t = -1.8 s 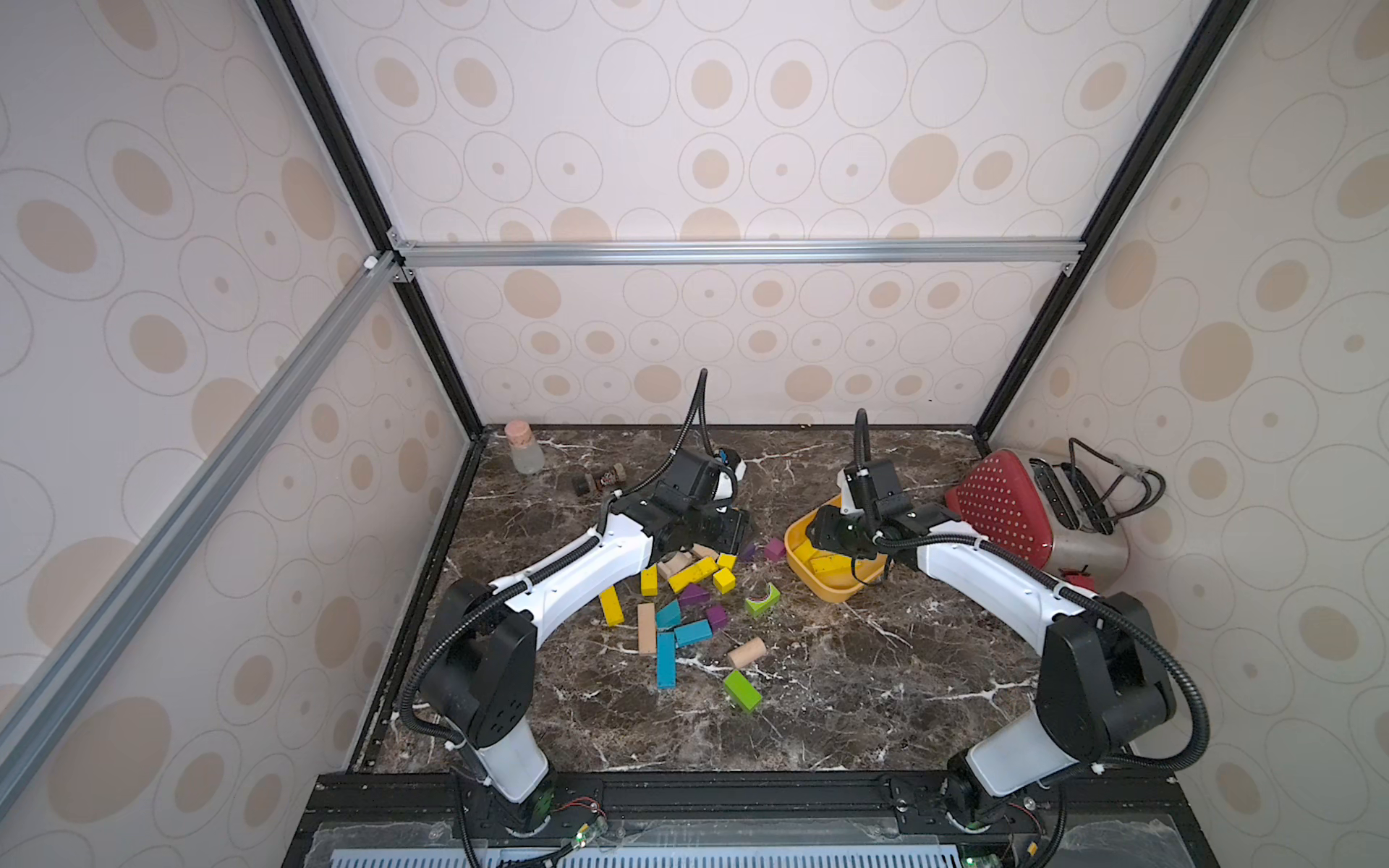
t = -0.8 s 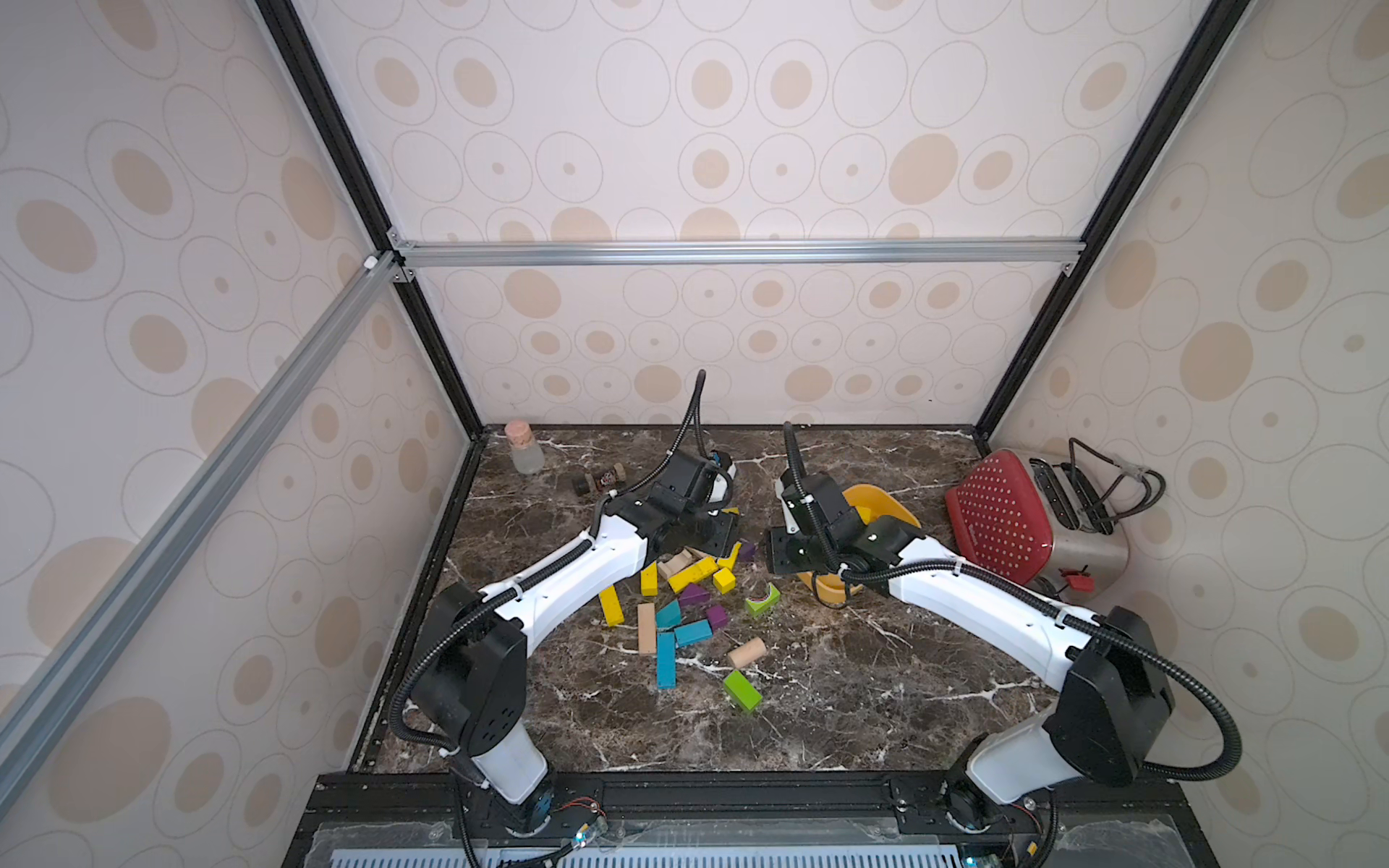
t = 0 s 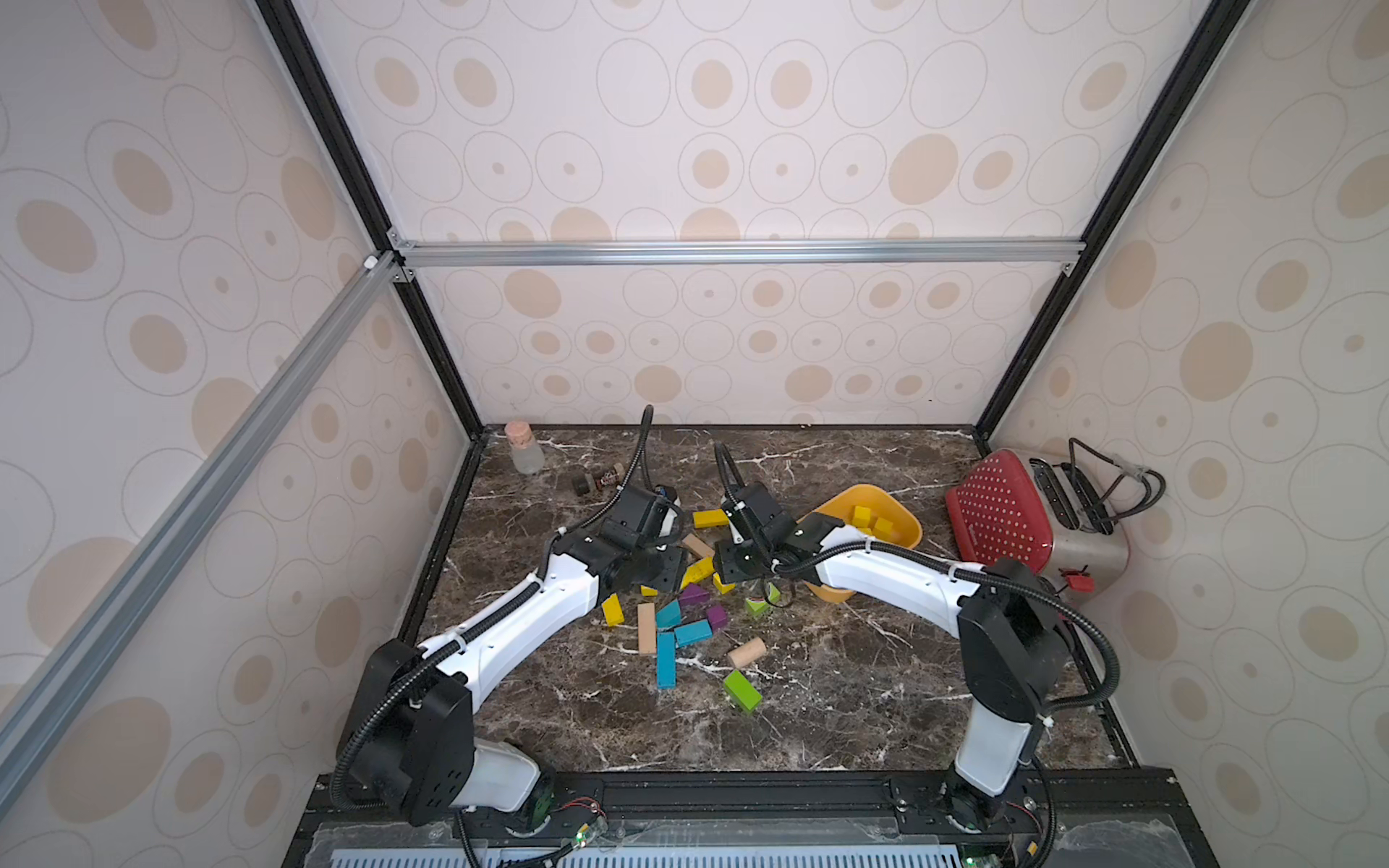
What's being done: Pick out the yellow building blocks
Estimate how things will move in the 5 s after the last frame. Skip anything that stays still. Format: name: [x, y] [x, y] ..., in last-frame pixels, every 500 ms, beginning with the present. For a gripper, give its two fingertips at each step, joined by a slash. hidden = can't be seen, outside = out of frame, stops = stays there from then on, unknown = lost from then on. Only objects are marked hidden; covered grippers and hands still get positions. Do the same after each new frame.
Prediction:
left gripper: [649, 575]/[675, 579] [629, 604]/[655, 609] [625, 618]/[651, 622] [635, 607]/[661, 612] [642, 598]/[669, 602] [642, 597]/[669, 601] [642, 597]/[669, 601] [642, 596]/[669, 600] [642, 592]/[669, 597] [660, 573]/[687, 576] [678, 557]/[704, 559]
right gripper: [723, 575]/[749, 571] [711, 583]/[736, 576] [717, 590]/[741, 581] [724, 592]/[748, 585] [725, 587]/[749, 581] [717, 581]/[740, 574] [712, 586]/[736, 577] [717, 585]/[733, 578] [723, 590]/[738, 582] [742, 584]/[757, 577] [765, 579]/[780, 573]

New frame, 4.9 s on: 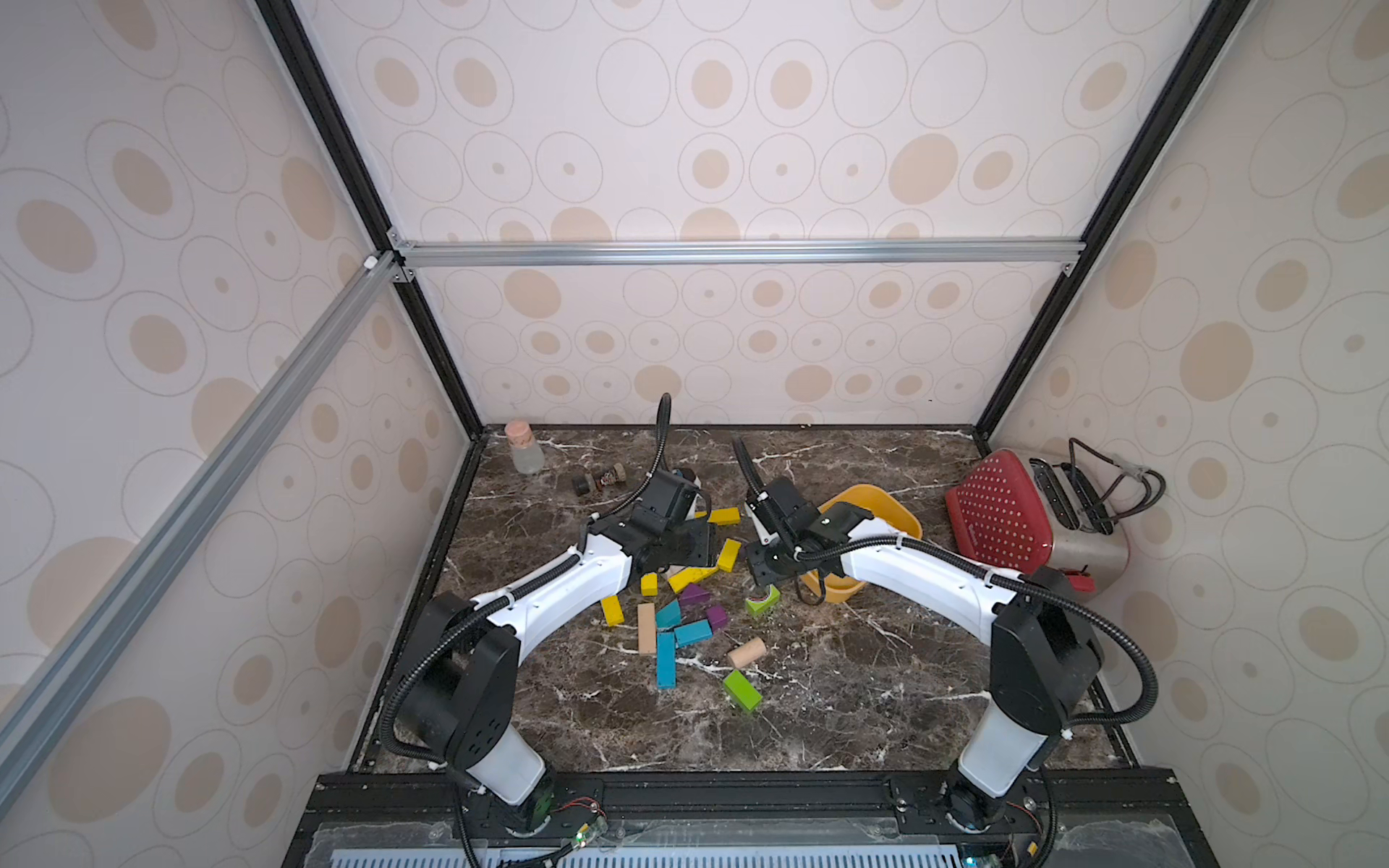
left gripper: [675, 558]/[701, 560] [692, 554]/[718, 557] [709, 550]/[734, 554] stops
right gripper: [757, 579]/[773, 573] [794, 576]/[810, 572] [830, 573]/[848, 571] [836, 575]/[853, 573] [831, 577]/[849, 575] [831, 564]/[857, 562] [827, 562]/[853, 560] [816, 566]/[842, 564] [794, 569]/[820, 566] stops

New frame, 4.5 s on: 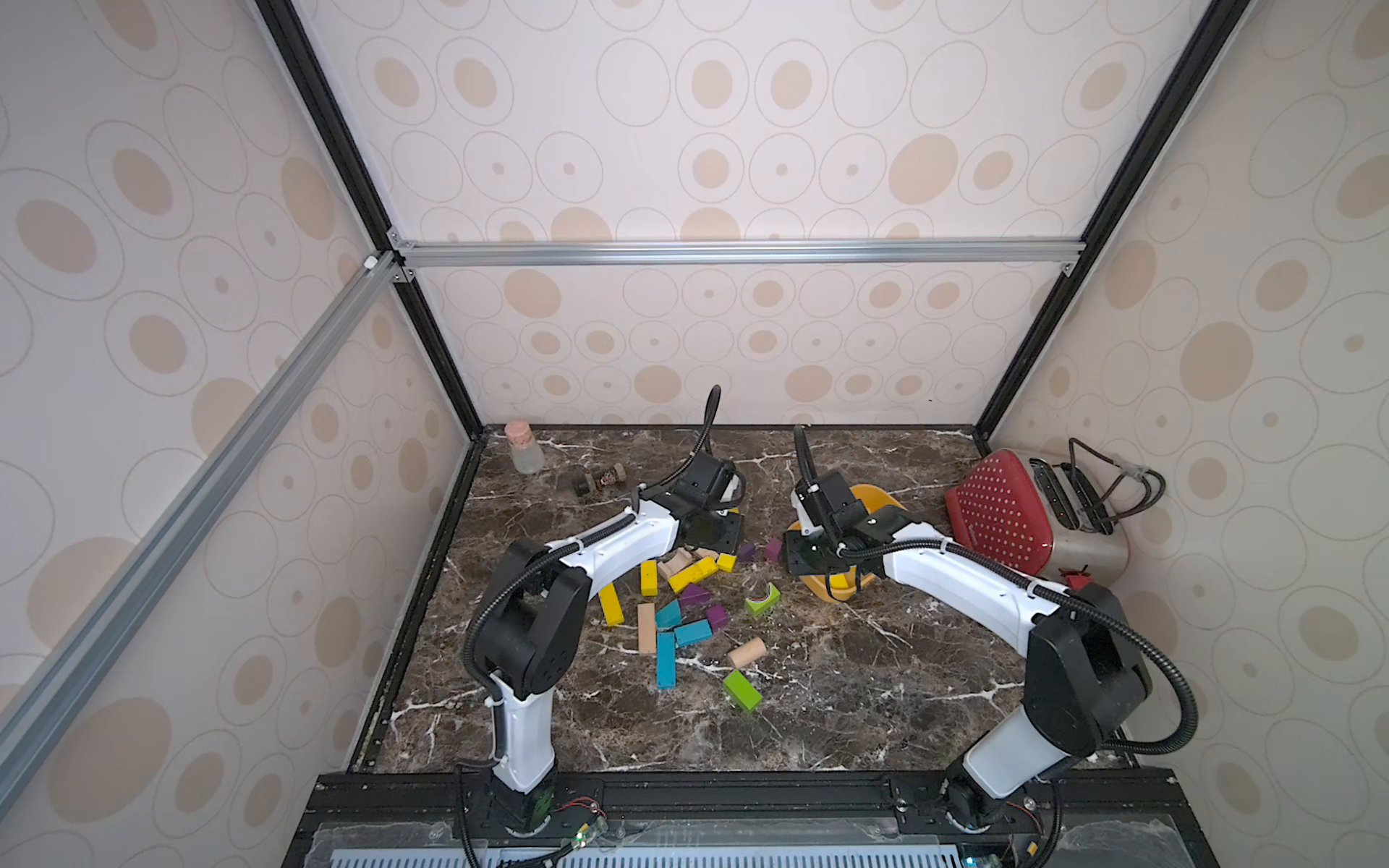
left gripper: [708, 545]/[734, 551] [710, 549]/[736, 555] [713, 553]/[739, 560] [713, 555]/[736, 561] [710, 553]/[727, 560] [708, 545]/[725, 551] [724, 540]/[742, 546] [743, 535]/[760, 542] [769, 533]/[785, 539] [803, 536]/[818, 542] [816, 540]/[831, 547]
right gripper: [790, 571]/[816, 569] [791, 572]/[817, 569] [792, 572]/[818, 570] [793, 572]/[819, 570] [794, 571]/[820, 569] [801, 571]/[827, 569] [812, 573]/[838, 572] [824, 578]/[851, 578] [845, 591]/[871, 593] [855, 599]/[881, 601] [866, 601]/[892, 603]

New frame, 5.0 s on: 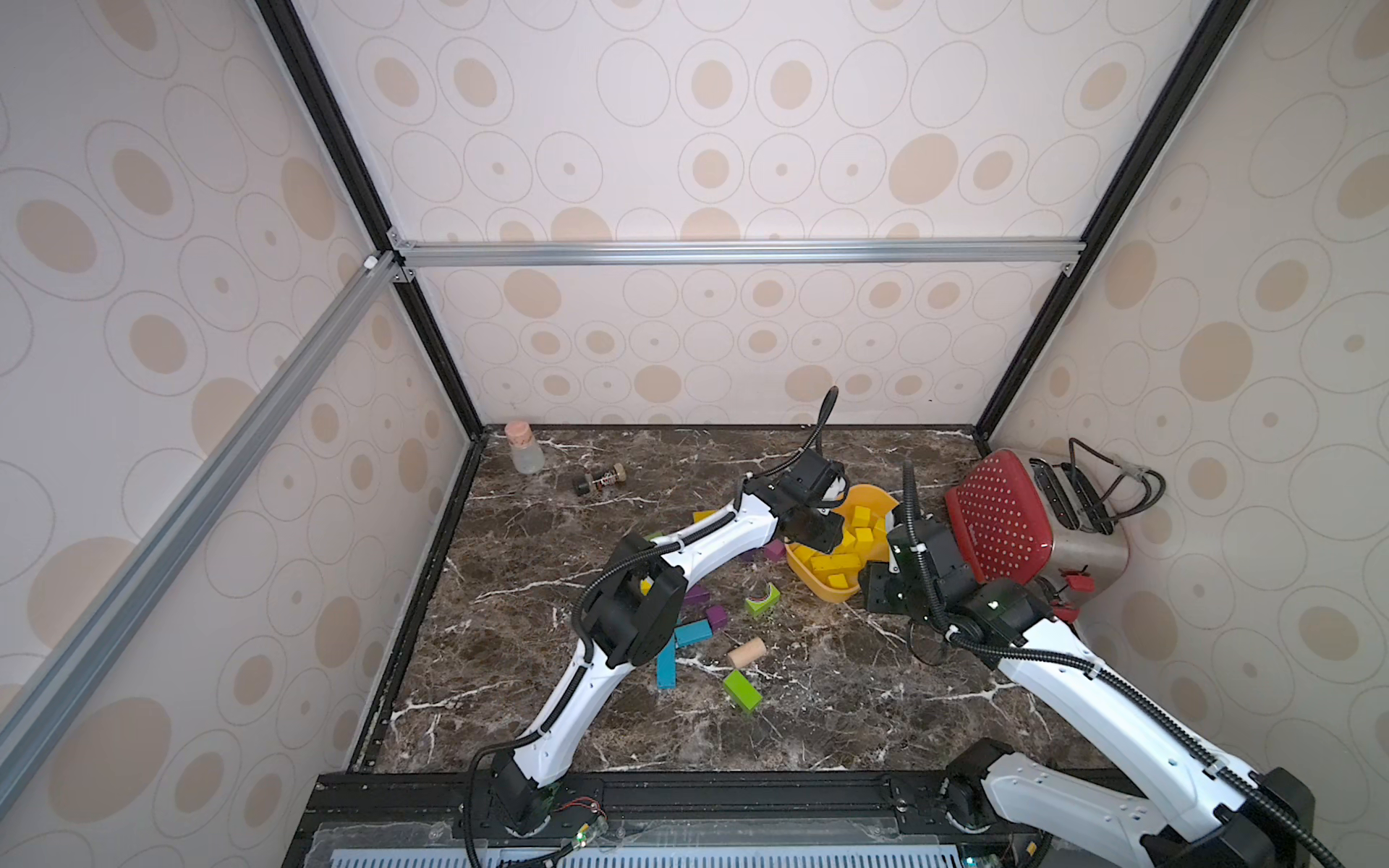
left gripper: [816, 540]/[831, 547] [812, 540]/[836, 549] [795, 529]/[819, 538] [737, 525]/[764, 533] [694, 543]/[720, 551] [656, 554]/[682, 560] [619, 566]/[645, 569] [597, 575]/[623, 577] stops
right gripper: [866, 601]/[892, 603] [864, 601]/[890, 603] [844, 594]/[870, 596] [804, 572]/[830, 572] [752, 560]/[778, 557] [727, 560]/[753, 556] [701, 560]/[727, 554] [685, 564]/[711, 557] [684, 573]/[708, 567] [677, 579]/[701, 572] [666, 589]/[689, 579]

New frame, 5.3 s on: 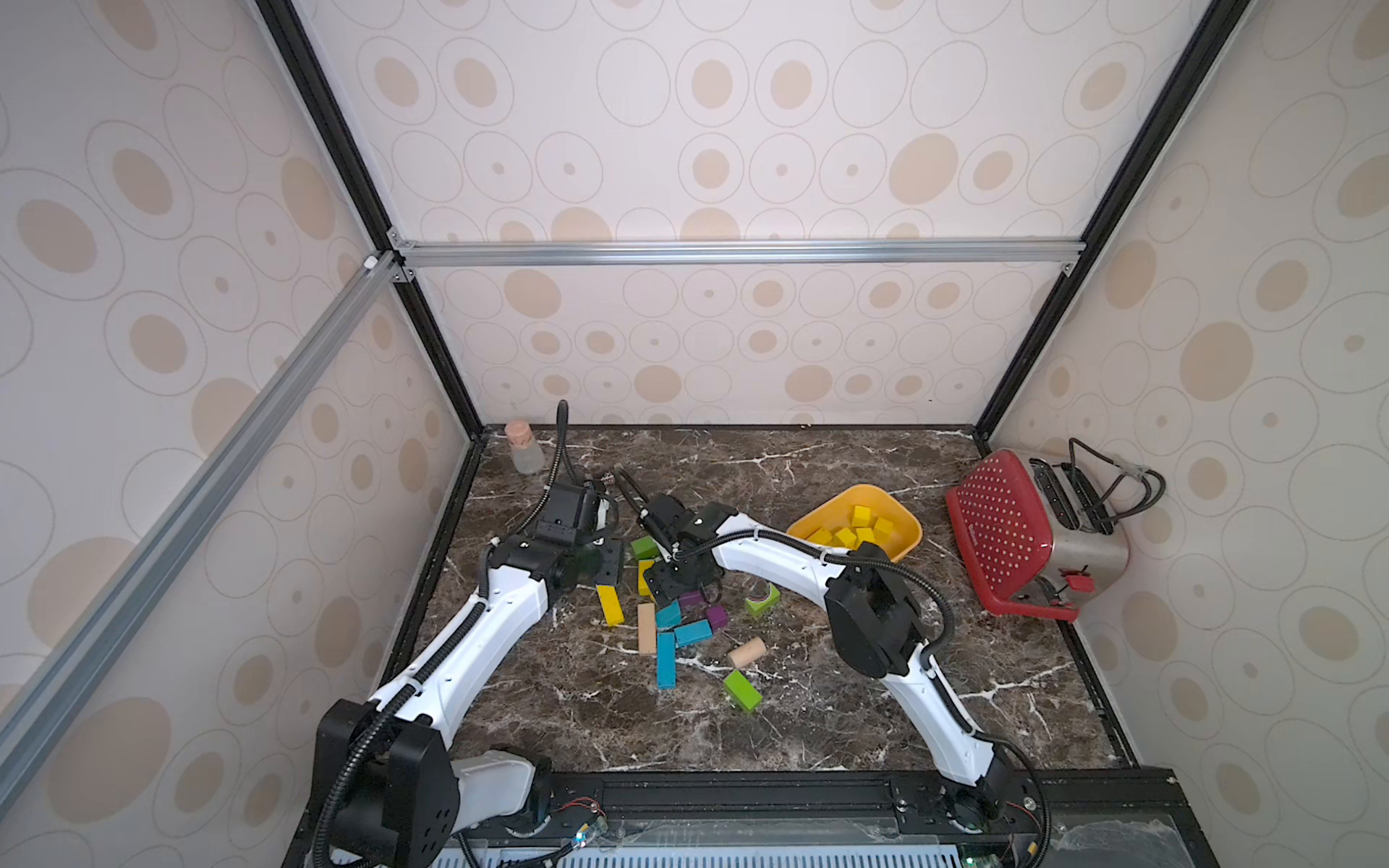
left gripper: [588, 575]/[614, 577] [586, 575]/[612, 577] [586, 575]/[612, 577] [586, 575]/[612, 577] [587, 574]/[613, 576] [596, 565]/[622, 567] [621, 553]/[647, 555] [665, 541]/[691, 545] [703, 537]/[729, 543] [715, 539]/[741, 546] [715, 541]/[741, 547]
right gripper: [660, 597]/[681, 584] [656, 599]/[676, 586] [657, 598]/[674, 586] [658, 597]/[673, 586] [660, 593]/[675, 582] [676, 589]/[692, 578] [712, 585]/[727, 576] [767, 577]/[784, 570] [814, 573]/[832, 566] [830, 572]/[850, 566] [828, 569]/[851, 565]

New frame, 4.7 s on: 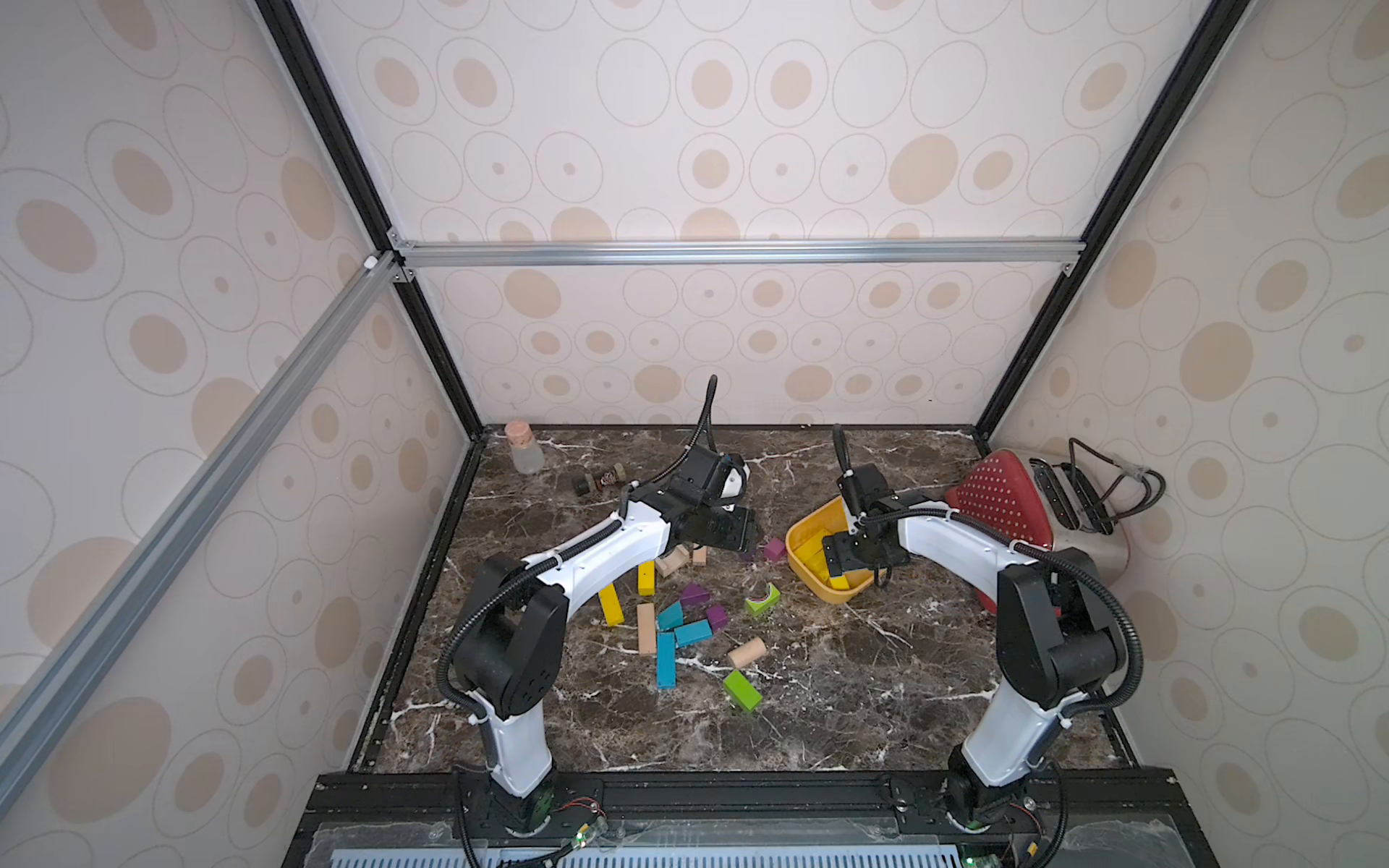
left gripper: [716, 540]/[742, 547] [715, 541]/[741, 548] [713, 542]/[739, 548] [709, 543]/[735, 550] [683, 548]/[709, 554] [650, 558]/[676, 563] [639, 570]/[665, 574] [631, 575]/[657, 580] stops
right gripper: [831, 571]/[853, 566] [826, 568]/[849, 563] [820, 565]/[845, 560] [810, 563]/[836, 559] [777, 570]/[803, 564] [747, 582]/[773, 575] [723, 598]/[749, 592] [708, 606]/[734, 599] stops

